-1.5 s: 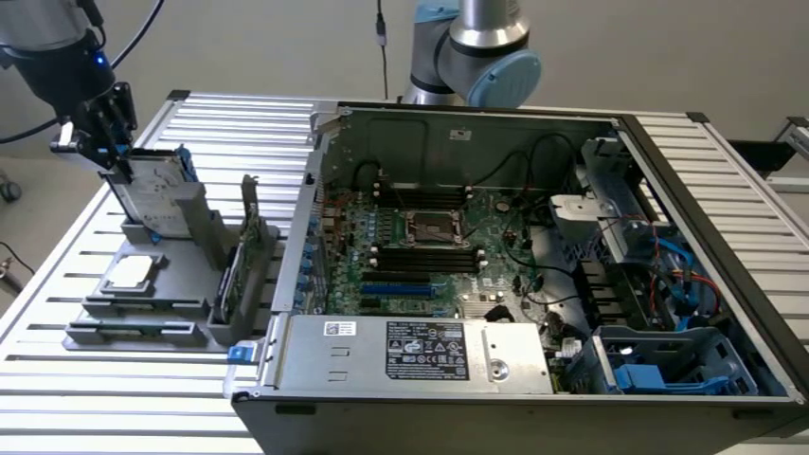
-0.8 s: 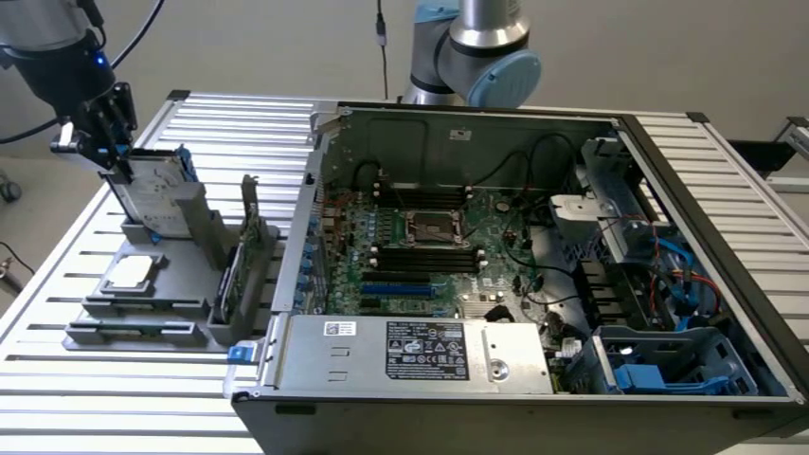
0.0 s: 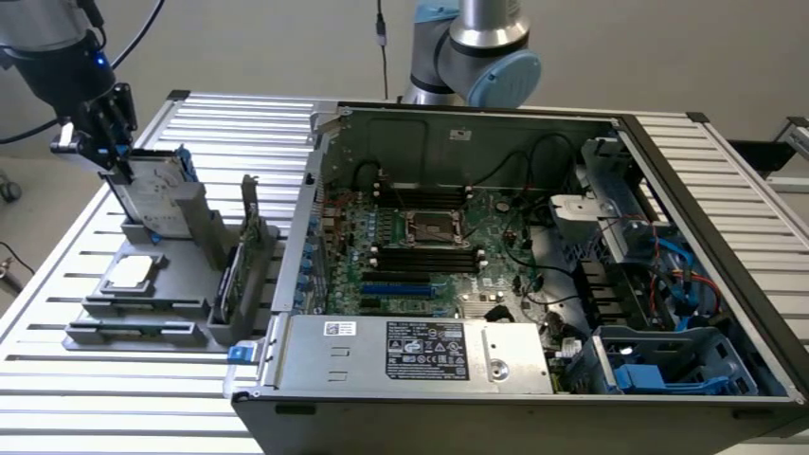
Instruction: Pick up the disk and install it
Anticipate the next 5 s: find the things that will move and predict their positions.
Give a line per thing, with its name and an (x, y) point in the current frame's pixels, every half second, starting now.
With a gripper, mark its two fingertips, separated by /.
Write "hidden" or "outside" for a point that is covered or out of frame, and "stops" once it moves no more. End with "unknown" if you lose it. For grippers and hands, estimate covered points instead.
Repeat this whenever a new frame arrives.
hard disk in blue caddy: (162, 195) (162, 195) (162, 195) (162, 195) (162, 195) (162, 195) (161, 193) (159, 191) (157, 187) (154, 182) (153, 179)
gripper: (135, 173)/(128, 185) (135, 173)/(128, 186) (134, 174)/(128, 186) (134, 174)/(128, 186) (134, 174)/(128, 186) (134, 174)/(128, 186) (134, 172)/(127, 184) (132, 169)/(125, 181) (132, 165)/(125, 177) (130, 160)/(123, 172) (128, 155)/(121, 167)

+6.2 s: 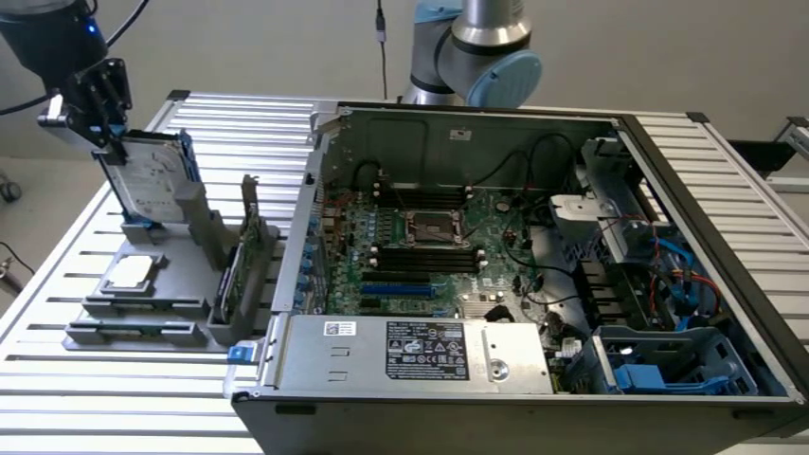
hard disk in blue caddy: (153, 178) (153, 179) (154, 181) (159, 189) stops
gripper: (129, 154)/(122, 166) (131, 155)/(124, 167) (133, 156)/(125, 168) (134, 156)/(125, 170) (134, 155)/(124, 171) (132, 156)/(122, 173) (132, 161)/(122, 177) (134, 165)/(124, 181) stops

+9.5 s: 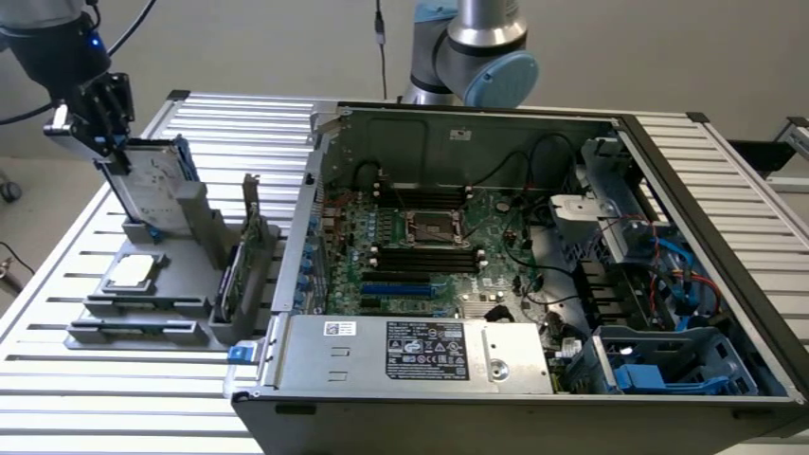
hard disk in blue caddy: (155, 186) (150, 176) (144, 166) (137, 150) (130, 135) (125, 122) (131, 112) (139, 99) (148, 85) (163, 71) (180, 60)
gripper: (132, 165)/(125, 176) (128, 156)/(120, 167) (121, 144)/(113, 155) (112, 129)/(104, 139) (104, 112)/(94, 123) (96, 98)/(87, 108) (101, 86)/(91, 96) (111, 75)/(102, 85) (120, 59)/(112, 69) (136, 45)/(128, 55) (153, 34)/(146, 43)

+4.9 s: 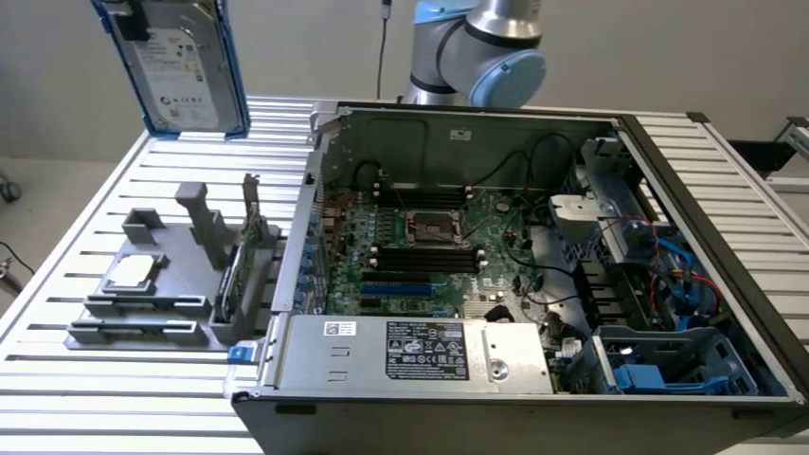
hard disk in blue caddy: (176, 61) (197, 57) (218, 54) (239, 51) (260, 47) (283, 52) (307, 58) (330, 65) (350, 72) (368, 77) (387, 83)
gripper: (150, 36)/(142, 45) (168, 26)/(161, 35) (188, 18)/(181, 27) (209, 16)/(203, 25) (232, 18)/(227, 27) (255, 22)/(252, 32) (280, 29)/(277, 39) (302, 36)/(300, 46) (323, 41)/(321, 52) (341, 47)/(341, 58) (360, 53)/(360, 64)

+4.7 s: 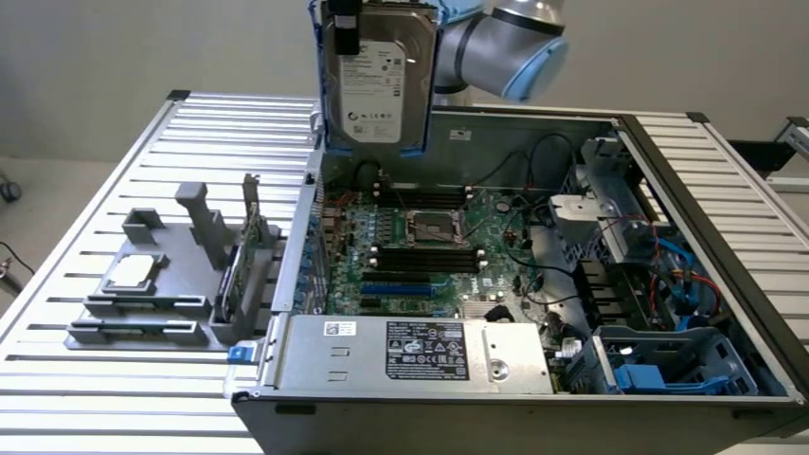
hard disk in blue caddy: (375, 80) (395, 86) (415, 92) (436, 99) (457, 106) (478, 113) (499, 120) (516, 128) (527, 136) (537, 143) (545, 150)
gripper: (349, 49)/(349, 60) (367, 55)/(368, 67) (387, 62)/(388, 73) (406, 68)/(409, 80) (427, 74)/(430, 87) (448, 81)/(452, 94) (467, 87)/(472, 101) (480, 95)/(486, 109) (491, 102)/(498, 118) (498, 110)/(505, 126) (506, 119)/(514, 135)

